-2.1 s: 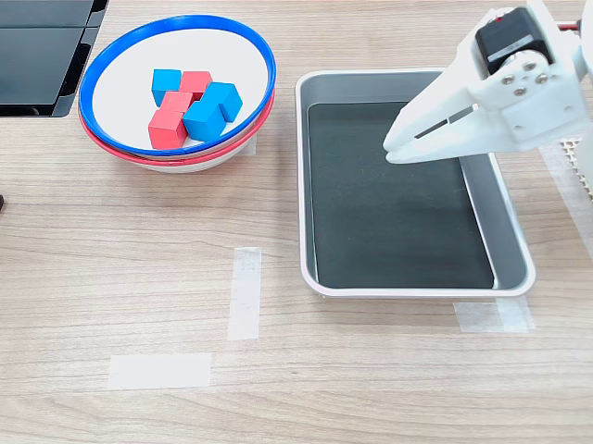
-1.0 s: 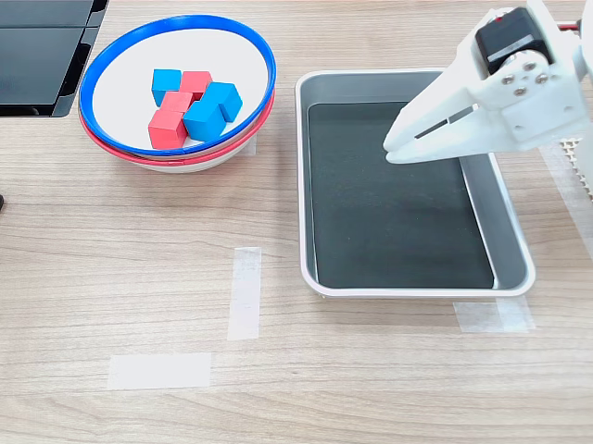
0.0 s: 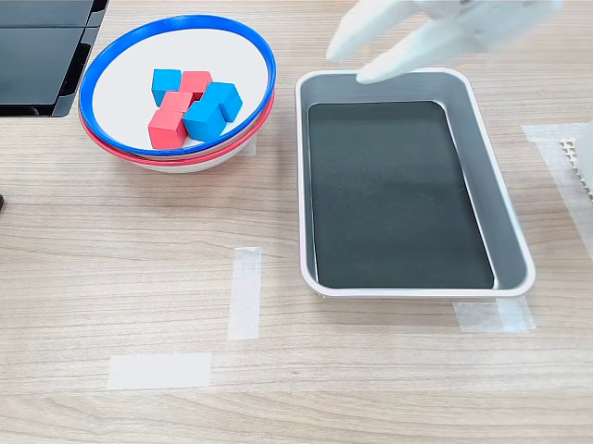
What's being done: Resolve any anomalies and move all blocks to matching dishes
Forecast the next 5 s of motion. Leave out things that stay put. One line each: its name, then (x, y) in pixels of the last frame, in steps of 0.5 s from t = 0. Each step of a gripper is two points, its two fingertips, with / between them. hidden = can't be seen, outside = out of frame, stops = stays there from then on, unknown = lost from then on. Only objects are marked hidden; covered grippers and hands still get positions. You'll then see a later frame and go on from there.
blue-rimmed bowl: (177, 89) (173, 88) (169, 86) (164, 84) (159, 82) (144, 79) (139, 74) (113, 101) (90, 249) (128, 300) (143, 306)
red cube: (196, 86) (192, 84) (188, 83) (180, 80) (171, 77) (156, 71) (147, 61) (114, 90) (86, 227) (126, 278) (139, 287)
red cube: (176, 107) (173, 106) (169, 106) (163, 103) (157, 100) (144, 96) (140, 90) (109, 120) (86, 265) (129, 314) (144, 322)
red cube: (167, 130) (165, 129) (163, 129) (156, 126) (148, 124) (138, 123) (140, 120) (111, 156) (96, 310) (140, 356) (155, 361)
blue cube: (166, 87) (162, 87) (158, 86) (150, 82) (141, 78) (125, 74) (113, 68) (75, 102) (40, 247) (86, 298) (101, 306)
blue cube: (222, 102) (219, 99) (216, 97) (208, 95) (198, 94) (185, 87) (181, 77) (158, 101) (137, 231) (173, 280) (185, 290)
blue cube: (204, 121) (201, 119) (198, 118) (191, 116) (184, 115) (174, 111) (175, 104) (155, 135) (140, 271) (179, 319) (192, 326)
white robot gripper: (330, 57)/(358, 80) (284, 59)/(316, 75) (237, 62)/(274, 71) (230, 70)/(260, 75) (233, 81)/(253, 82) (222, 73)/(241, 74) (220, 50)/(240, 55) (203, 68)/(229, 72) (181, 180)/(208, 183) (219, 229)/(242, 223) (226, 228)/(250, 223)

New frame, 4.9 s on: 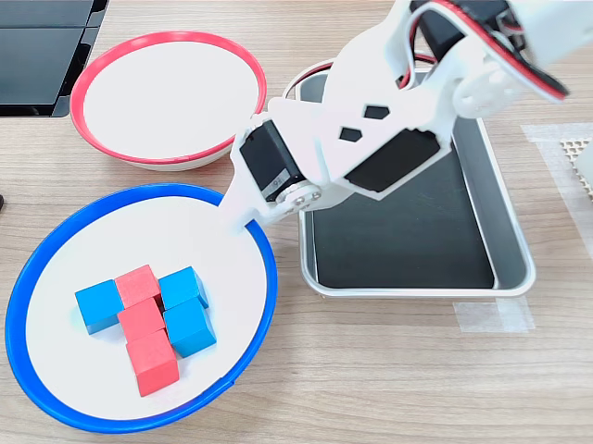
blue-rimmed bowl: (141, 308) (149, 299) (149, 306) stops
red cube: (138, 288) (145, 283) (145, 289) (145, 289) (145, 289) (145, 289) (145, 289) (145, 288) (145, 286) (151, 280) (181, 273)
red cube: (143, 323) (151, 316) (153, 322) (153, 322) (153, 322) (153, 322) (153, 322) (153, 322) (148, 326) (128, 341) (129, 340)
red cube: (153, 364) (164, 353) (168, 360) stops
blue cube: (100, 307) (106, 303) (107, 311) (107, 311) (107, 311) (107, 311) (107, 311) (108, 311) (109, 310) (111, 303) (117, 295)
blue cube: (183, 291) (189, 285) (189, 288) (189, 288) (189, 288) (189, 288) (189, 288) (209, 280) (225, 274) (224, 275) (221, 278)
blue cube: (190, 327) (198, 319) (200, 322) stops
white robot gripper: (228, 232)/(250, 227) (221, 212)/(247, 208) (210, 203)/(241, 199) (179, 136)/(218, 133) (138, 240)/(167, 231) (140, 286)/(167, 271) (154, 306)/(181, 288) (166, 302)/(192, 285) (169, 301)/(198, 285) (144, 313)/(189, 293) (158, 303)/(193, 284)

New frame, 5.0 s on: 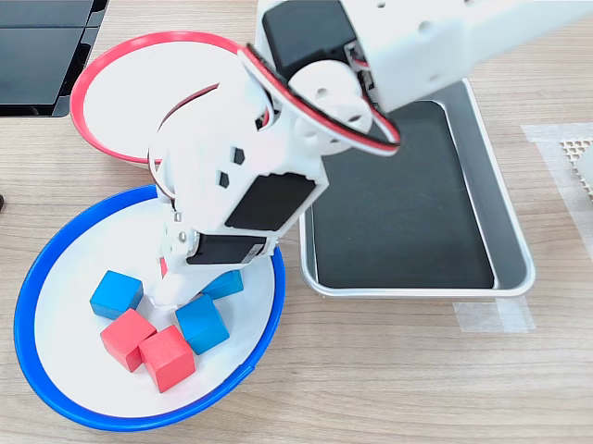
red cube: (181, 273) (170, 249) (168, 63) (185, 103) (192, 118) (192, 118) (192, 118) (192, 118) (192, 118) (195, 117) (199, 115)
red cube: (129, 340) (129, 340) (129, 340) (129, 340) (128, 341) (128, 344) (128, 353) (136, 303) (159, 126) (155, 95) (152, 121)
red cube: (167, 358) (166, 357) (166, 357) (166, 357) (166, 357) (168, 358) (175, 358) (175, 347) stops
blue cube: (117, 295) (117, 295) (117, 295) (117, 295) (117, 295) (117, 295) (121, 292) (138, 280) stops
blue cube: (221, 278) (190, 280) (190, 280) (190, 280) (190, 280) (190, 280) (190, 279) (192, 273) stops
blue cube: (203, 325) (203, 319) (203, 319) (203, 319) (203, 319) (204, 319) (209, 316) (215, 309) (213, 307) stops
white robot gripper: (158, 303)/(193, 284) (125, 258)/(184, 240) (132, 58)/(182, 44) (128, 96)/(172, 81) (112, 205)/(160, 189) (95, 337)/(150, 320) (103, 367)/(155, 339) (116, 316)/(159, 294) (135, 131)/(183, 129) (140, 52)/(189, 53) (140, 126)/(188, 120)

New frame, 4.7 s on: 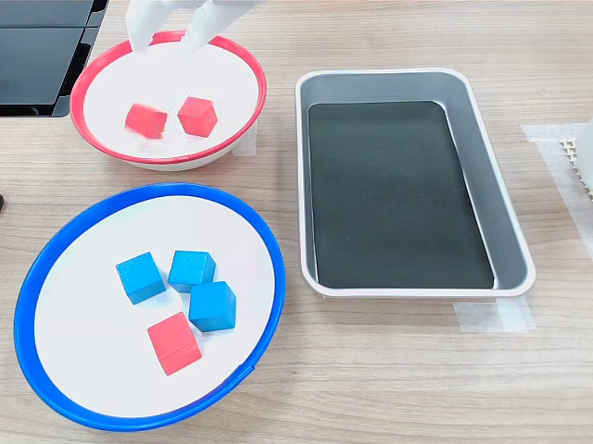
red cube: (197, 117) (200, 114) (202, 112) (203, 112) (203, 112) (203, 112) (203, 112) (203, 112) (203, 112) (206, 112) (210, 111)
red cube: (146, 121) (157, 121) (167, 120) (169, 120) (169, 120) (169, 120) (169, 120) (169, 120) (169, 120) (174, 119) (179, 118)
red cube: (174, 343) (174, 343) (174, 343) (174, 343) (175, 343) (175, 343) (172, 244) (169, 120) (158, 38) (130, 110) (149, 120)
blue cube: (192, 271) (192, 271) (192, 271) (192, 271) (190, 268) (186, 264) (180, 261) (174, 258) (170, 256) stops
blue cube: (212, 306) (212, 306) (211, 306) (211, 306) (211, 301) (211, 291) (207, 286) (202, 282) (198, 278) stops
white robot gripper: (138, 49)/(187, 47) (141, 177)/(188, 168) (144, 305)/(190, 289) (145, 346)/(196, 326) (148, 353)/(199, 332) (152, 353)/(201, 331) (148, 249)/(198, 236) (143, 120)/(193, 116) (133, 16)/(186, 22) (120, 17)/(172, 27) (197, 33)/(209, 47)

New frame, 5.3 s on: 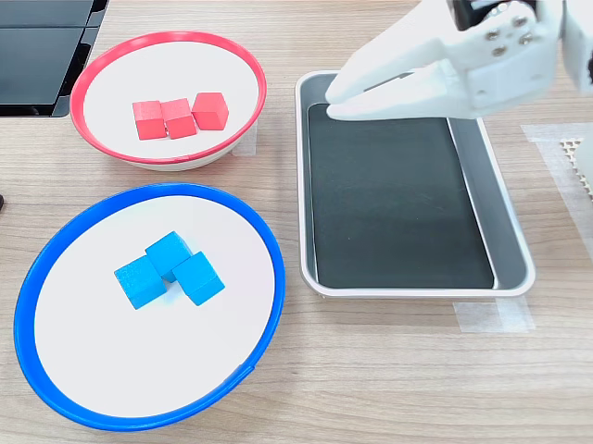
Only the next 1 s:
white robot gripper: (327, 98)/(328, 113) (379, 139)/(382, 150) (383, 142)/(386, 154)

